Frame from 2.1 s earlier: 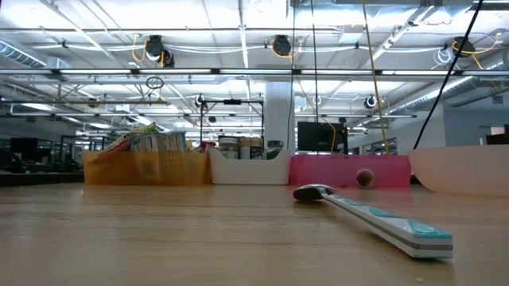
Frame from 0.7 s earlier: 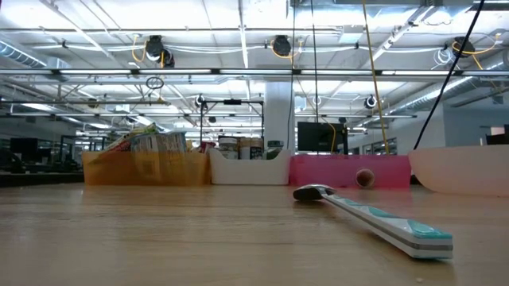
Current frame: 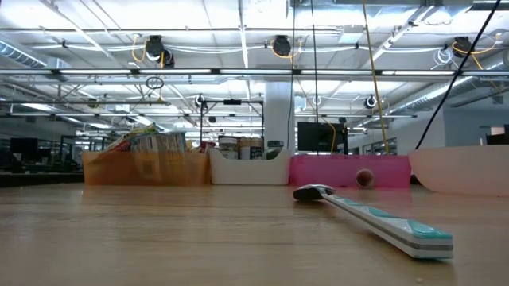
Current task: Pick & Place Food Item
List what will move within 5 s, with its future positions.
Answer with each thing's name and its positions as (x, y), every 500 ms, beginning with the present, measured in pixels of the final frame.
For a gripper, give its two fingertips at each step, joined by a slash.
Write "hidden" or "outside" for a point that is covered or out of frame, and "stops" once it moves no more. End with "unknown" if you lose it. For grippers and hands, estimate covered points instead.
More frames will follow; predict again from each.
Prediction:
spice bottle with purple label: hidden hidden hidden (263, 5) (261, 6) (256, 3) (256, 2) (266, 13) (263, 44) (260, 73) (263, 102)
robot's left gripper: outside outside outside (254, 5)/outside (263, 22)/outside (263, 21)/outside (264, 19)/outside (263, 16)/outside outside outside outside
robot's right gripper: outside outside outside/(276, 4) outside/(282, 9) outside/(277, 4) outside outside outside/(277, 7) (281, 13)/(280, 28) (265, 55)/(267, 66) (266, 83)/(269, 91)

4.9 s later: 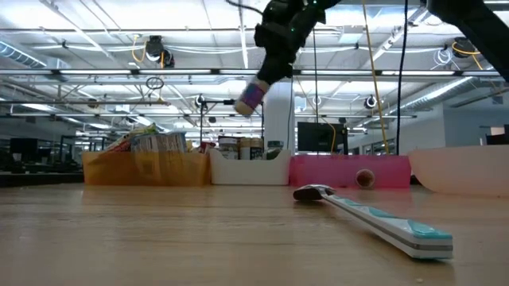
spice bottle with purple label: (255, 92) (274, 121) (277, 132) (278, 141) (277, 149) (277, 156) stops
robot's right gripper: (260, 73)/(263, 82) (277, 100)/(279, 104) (281, 120)/(284, 122) (283, 132)/(285, 133) (284, 138)/(286, 139) (282, 141)/(285, 142) (281, 140)/(284, 142) (281, 140)/(285, 142) (280, 114)/(284, 115) (230, 34)/(239, 46) (209, 3)/(219, 24)

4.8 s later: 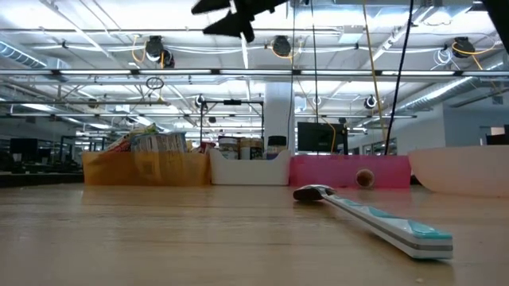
robot's left gripper: outside outside (169, 10)/outside (169, 10)/outside (169, 10)/outside (169, 10)/outside (169, 9)/outside outside outside (171, 7)/outside outside
robot's right gripper: (200, 16)/(210, 34) (253, 4)/(260, 25) outside/(302, 25) outside/(307, 11) outside (339, 36)/(331, 55) (318, 27)/(313, 50) outside/(305, 29) (294, 5)/(292, 45) (325, 13)/(329, 67) (326, 71)/(341, 114)

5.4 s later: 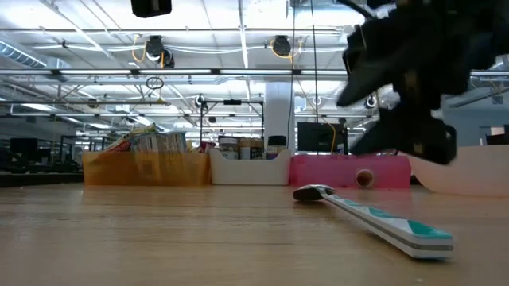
spoon with teal and white handle: (368, 218) (368, 218) (355, 214) (332, 213) (331, 210) (297, 78) (290, 21) (290, 3) hidden hidden (293, 2)
robot's right gripper: (338, 103)/(350, 144) (336, 172)/(355, 204) (308, 186)/(329, 210) (275, 224)/(294, 238) (282, 231)/(284, 232) (256, 90)/(256, 90) (270, 11)/(270, 11) outside outside stops

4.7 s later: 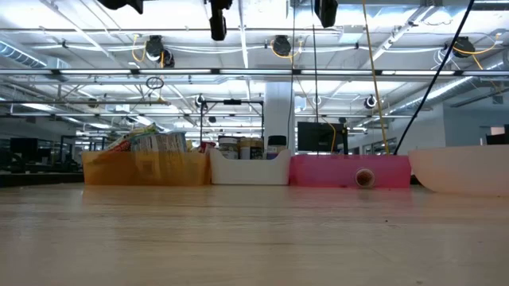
spoon with teal and white handle: hidden (290, 5) (289, 5) hidden hidden hidden hidden hidden hidden hidden (260, 20)
robot's right gripper: outside outside outside outside outside outside outside outside outside outside (257, 29)/(257, 32)

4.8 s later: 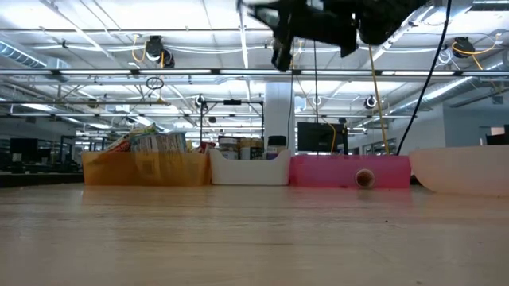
spoon with teal and white handle: (245, 6) (282, 40) (318, 74) (341, 106) (342, 138) (342, 156) hidden hidden hidden hidden hidden
robot's right gripper: outside/(248, 2) (276, 52)/(276, 54) (314, 62)/(314, 64) (331, 103)/(332, 103) (340, 149)/(341, 149) (346, 167)/(346, 167) (346, 176)/(347, 175) (345, 176)/(347, 174) (320, 116)/(327, 120) (281, 57)/(288, 74) (265, 10)/(269, 35)

